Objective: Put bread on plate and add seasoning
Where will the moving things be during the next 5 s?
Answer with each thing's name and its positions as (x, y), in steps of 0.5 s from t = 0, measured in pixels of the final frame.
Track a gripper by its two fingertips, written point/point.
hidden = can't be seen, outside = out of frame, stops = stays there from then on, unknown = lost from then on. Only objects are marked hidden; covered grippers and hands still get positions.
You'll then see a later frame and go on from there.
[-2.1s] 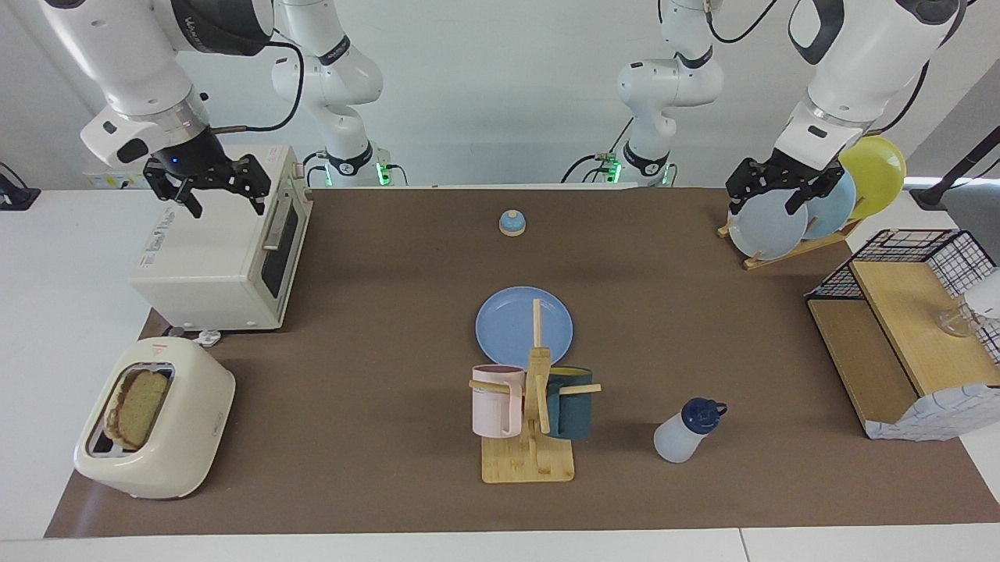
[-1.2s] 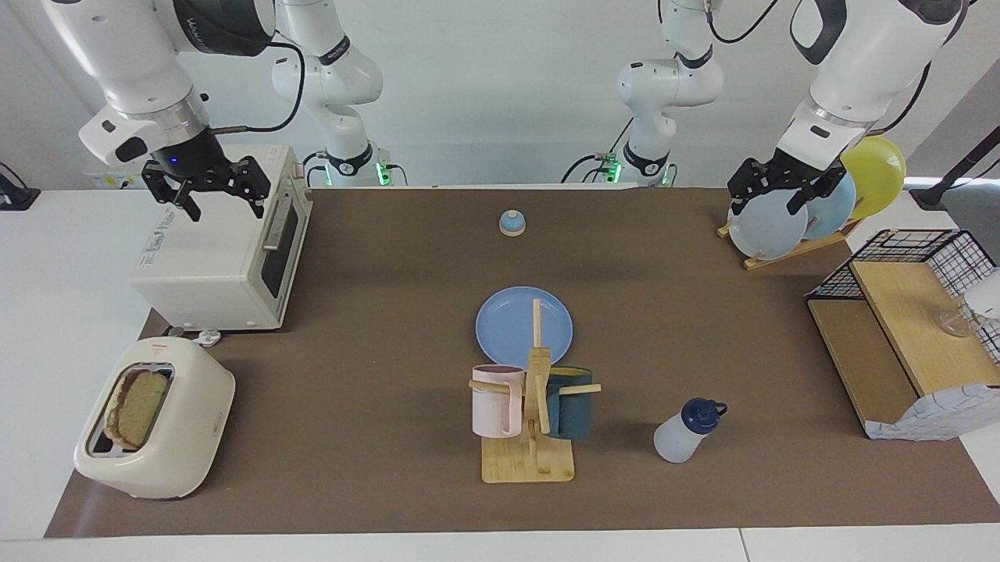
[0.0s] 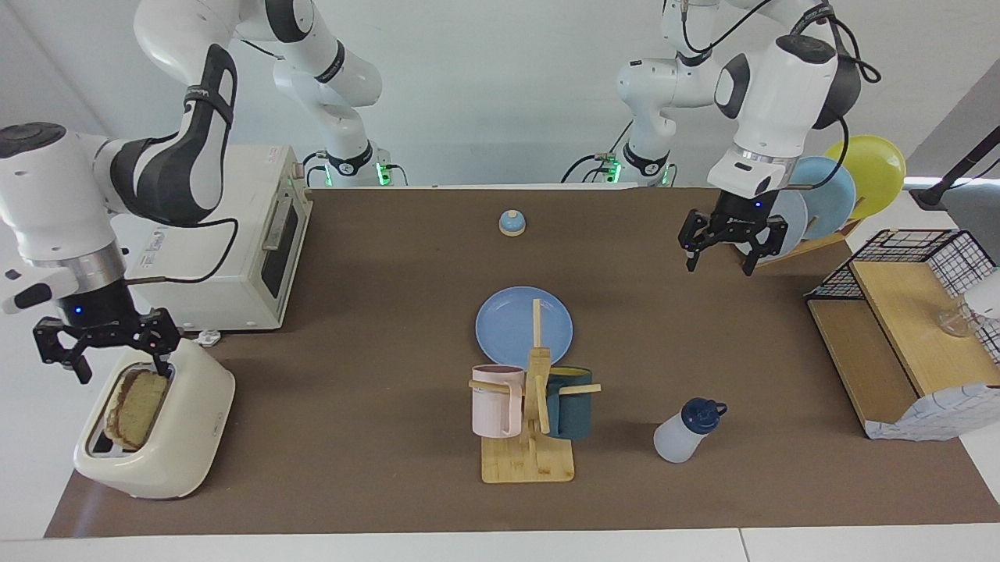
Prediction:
slice of bread: (137, 409) (137, 409) (139, 409) (142, 397) (257, 326) (433, 285) (530, 287) (548, 300) (546, 313) (543, 322) (534, 324)
robot's left gripper: (696, 267)/(748, 270) (656, 311)/(704, 316) (642, 353)/(687, 358) (637, 381)/(681, 382) (636, 397)/(681, 397) (646, 411)/(692, 409) (654, 422)/(700, 419) (654, 431)/(700, 428) (658, 434)/(705, 430) (663, 439)/(703, 435) (684, 445)/(709, 442)
robot's right gripper: (90, 379)/(161, 372) (107, 398)/(159, 391) (128, 393)/(135, 392) (131, 373)/(136, 372) (247, 285)/(252, 283) (437, 256)/(441, 256) (536, 256)/(539, 256) (547, 279)/(550, 278) (543, 286)/(546, 285) (539, 295)/(542, 294) (524, 303)/(527, 302)

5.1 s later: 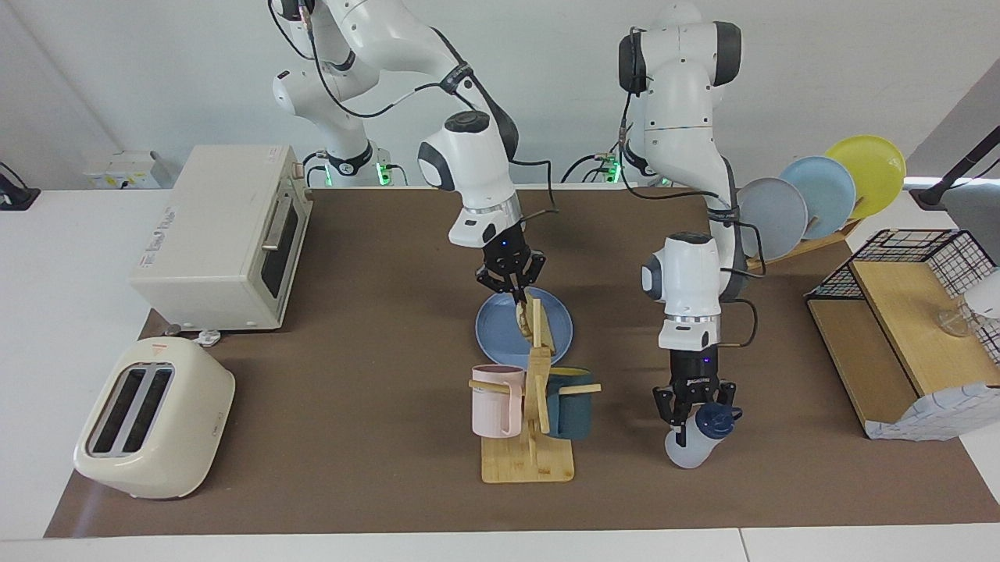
seasoning bottle with blue cap: (698, 436) (708, 439) (726, 420) (709, 364) (690, 311) (658, 268) (623, 242) (623, 239) (624, 239) (628, 240) (634, 243)
robot's left gripper: (685, 445)/(710, 442) (696, 448)/(718, 445) (712, 426)/(737, 426) (697, 364)/(723, 373) (679, 307)/(700, 321) (650, 260)/(663, 278) (620, 238)/(628, 257) (622, 235)/(629, 253) (622, 234)/(629, 253) (624, 236)/(632, 254) (635, 242)/(645, 260)
robot's right gripper: (518, 306)/(523, 304) (487, 314)/(520, 305) (435, 314)/(482, 306) (318, 295)/(372, 290) (251, 231)/(308, 230) (236, 216)/(292, 217) (198, 215)/(254, 216) stops

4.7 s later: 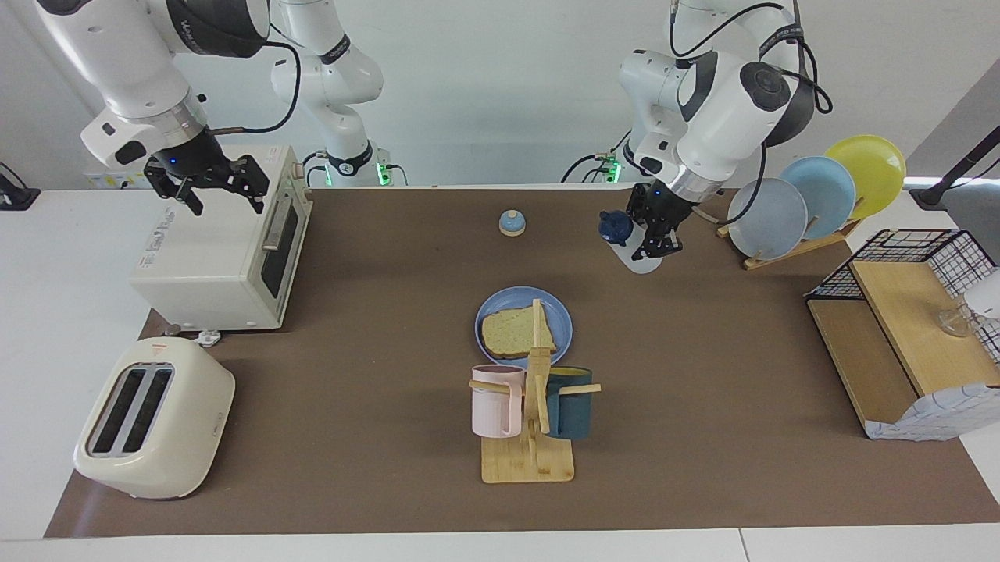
seasoning bottle with blue cap: (631, 242) (636, 244) (641, 246) (643, 248) (632, 245) (617, 239) (610, 233) stops
robot's left gripper: (629, 239)/(638, 258) (635, 242)/(644, 260) (636, 243)/(645, 261) (642, 246)/(651, 264) (629, 243)/(638, 261) (615, 235)/(622, 253) (606, 230)/(612, 248) stops
robot's right gripper: (201, 212)/(258, 210) (201, 212)/(258, 210) (201, 212)/(258, 210) (201, 212)/(258, 210) (279, 216)/(332, 202) (459, 189)/(510, 168) (541, 202)/(565, 193) (558, 205)/(577, 197) (564, 207)/(581, 201) (570, 206)/(575, 204) (572, 205)/(575, 204)

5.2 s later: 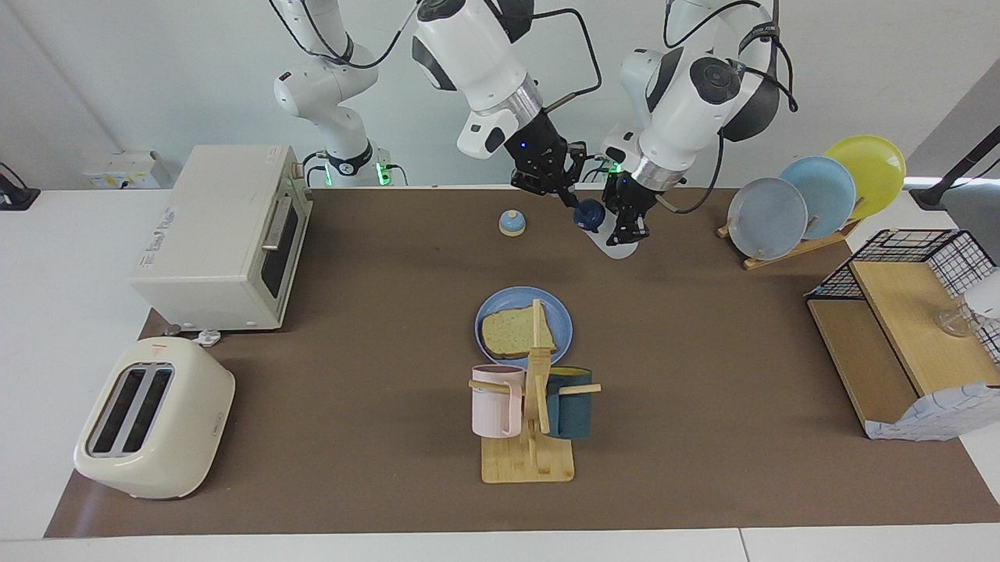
seasoning bottle with blue cap: (606, 229) (609, 231) (614, 236) (598, 251) (594, 281) (596, 300) (599, 301) (606, 298) (606, 294) (597, 282) (602, 294)
robot's left gripper: (604, 226)/(611, 244) (604, 225)/(610, 243) (614, 233)/(621, 250) (600, 248)/(608, 263) (598, 278)/(604, 293) (604, 299)/(609, 313) (609, 299)/(612, 313) (617, 294)/(620, 308) (626, 290)/(629, 305) (614, 278)/(614, 292) (608, 285)/(605, 298)
robot's right gripper: (571, 204)/(573, 203) (546, 222)/(556, 219) (314, 262)/(365, 255) (225, 217)/(282, 214) (218, 214)/(274, 212) (208, 214)/(264, 213) stops

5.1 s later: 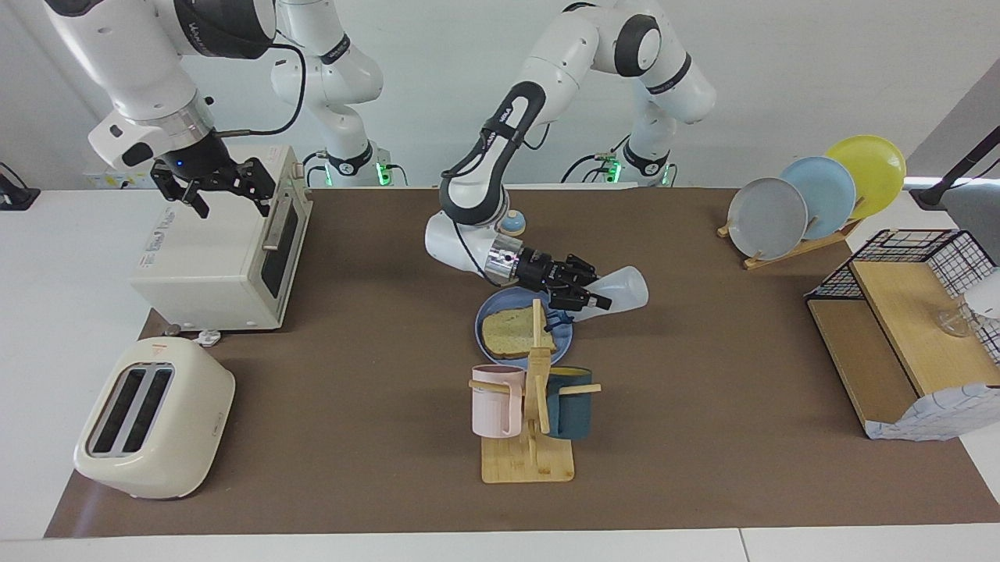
seasoning bottle with blue cap: (603, 297) (605, 308) (583, 304) (596, 315) (616, 316) (642, 304) (680, 317) (697, 346) (702, 371) (675, 373) (657, 385)
robot's left gripper: (614, 292)/(611, 305) (616, 303)/(612, 317) (585, 295)/(579, 308) (611, 315)/(607, 329) (620, 316)/(618, 330) (644, 295)/(651, 307) (690, 310)/(710, 322) (686, 350)/(711, 360) (687, 375)/(713, 380) (665, 379)/(688, 380) (644, 394)/(666, 395)

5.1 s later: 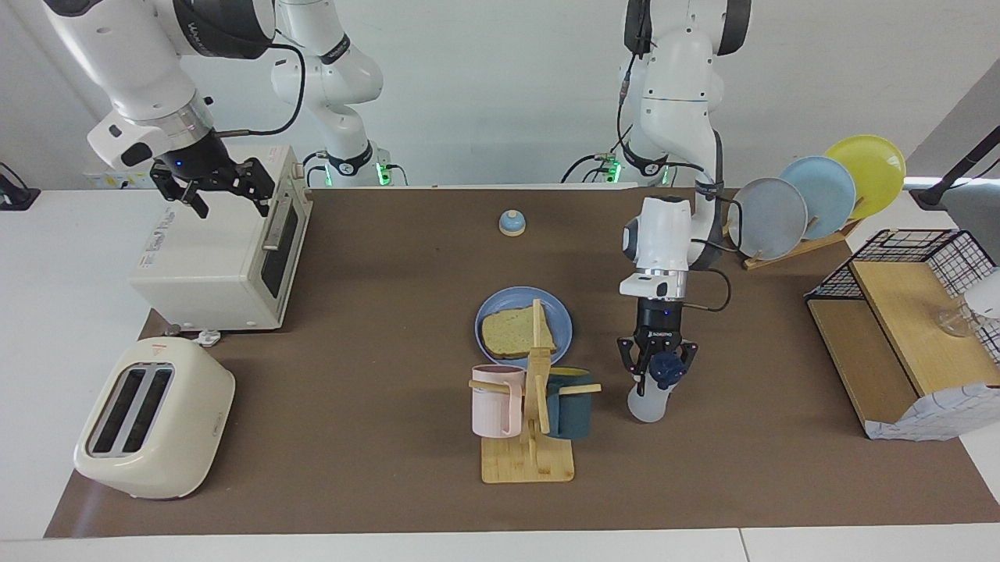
robot's left gripper: (643, 395)/(666, 397) (642, 404)/(665, 406) (637, 401)/(676, 403) (636, 399)/(684, 400) (637, 374)/(684, 376) (617, 324)/(664, 331) (615, 275)/(662, 286) (644, 228)/(696, 237) (707, 211)/(758, 211) (726, 200)/(778, 197) (721, 198)/(774, 194)

